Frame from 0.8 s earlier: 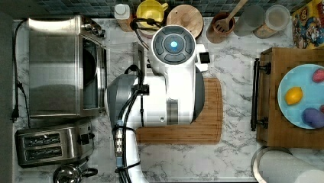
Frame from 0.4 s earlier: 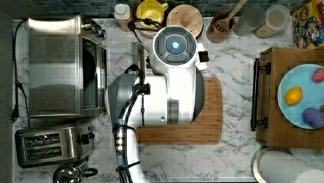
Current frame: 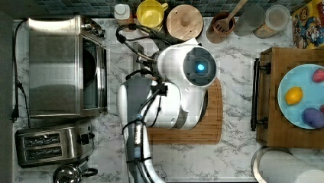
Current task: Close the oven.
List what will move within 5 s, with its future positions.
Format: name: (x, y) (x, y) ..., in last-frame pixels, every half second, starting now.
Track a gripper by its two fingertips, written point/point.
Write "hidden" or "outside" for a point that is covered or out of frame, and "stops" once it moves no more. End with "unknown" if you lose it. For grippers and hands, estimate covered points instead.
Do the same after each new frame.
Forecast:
glass oven door: (123, 78) (123, 78) (123, 78) (123, 78) (122, 78) (122, 78) (122, 78) (122, 78) (121, 78) (117, 77) (108, 76)
gripper: (155, 64)/(150, 63) (161, 69)/(158, 68) (168, 83)/(165, 82) (172, 78)/(169, 77) (155, 76)/(152, 75) (146, 78)/(143, 78) (145, 81)/(142, 80) (145, 81)/(142, 80) (140, 78)/(136, 78) (128, 74)/(124, 75) (106, 67)/(102, 68)

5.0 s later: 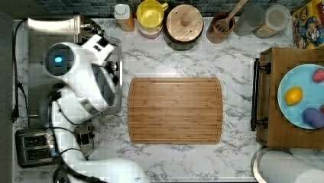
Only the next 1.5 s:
glass oven door: (108, 76) (93, 77) (91, 77) (91, 77)
gripper: (106, 67)/(102, 68) (78, 74)/(74, 75) (73, 83)/(68, 83) (86, 69)/(80, 70)

